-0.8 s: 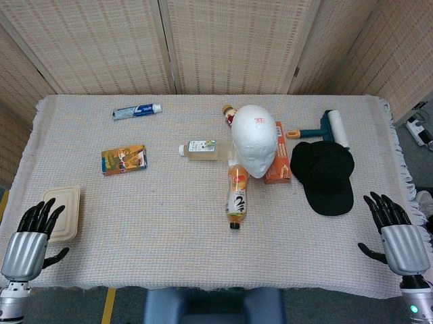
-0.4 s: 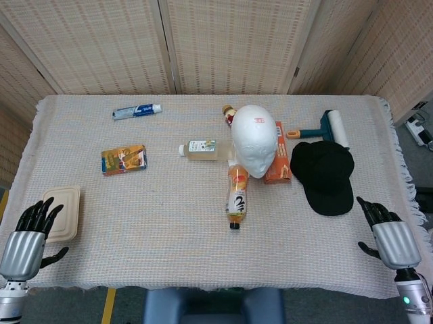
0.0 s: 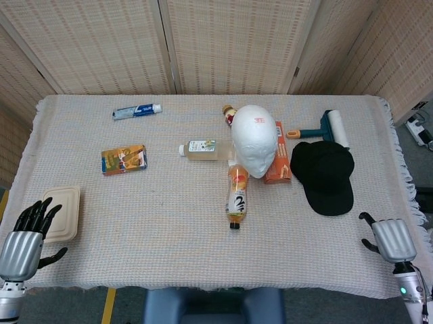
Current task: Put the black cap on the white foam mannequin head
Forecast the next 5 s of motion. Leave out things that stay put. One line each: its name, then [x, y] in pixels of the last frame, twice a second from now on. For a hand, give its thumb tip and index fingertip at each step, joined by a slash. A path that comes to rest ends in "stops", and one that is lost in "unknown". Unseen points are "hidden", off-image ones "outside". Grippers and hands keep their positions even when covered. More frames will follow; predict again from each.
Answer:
black baseball cap: [323, 175] [323, 175] [323, 175] [323, 175] [323, 174] [322, 169] [322, 161] [323, 155] [330, 146] [339, 127] [316, 96]
left robot hand: [66, 248]/[62, 205] [66, 248]/[60, 205] [66, 246]/[59, 203] [65, 245]/[59, 202] [63, 242]/[57, 201] [59, 240]/[51, 200] [56, 238]/[47, 199] [53, 239]/[43, 200] [51, 239]/[41, 200] [52, 240]/[42, 201] [55, 242]/[45, 202]
right robot hand: [362, 240]/[360, 217] [344, 234]/[345, 216] [341, 227]/[342, 209] [338, 220]/[340, 202] [336, 213]/[339, 197] [334, 206]/[337, 191] [334, 196]/[337, 182] [337, 188]/[340, 175] [344, 178]/[345, 169] [355, 160]/[356, 148] [338, 136]/[338, 123]

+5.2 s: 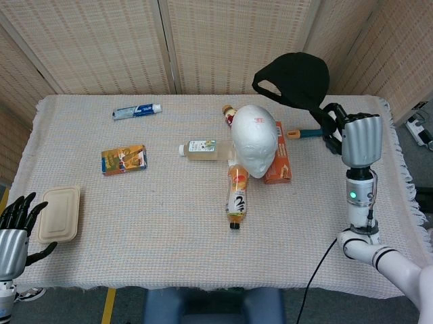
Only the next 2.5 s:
black baseball cap: [298, 83] [251, 101] [255, 126] [259, 138] stops
right robot hand: [324, 126]/[322, 113] [275, 133]/[274, 124] [275, 157]/[274, 149] [288, 177]/[286, 163] [311, 196]/[309, 163] [352, 219]/[360, 174]

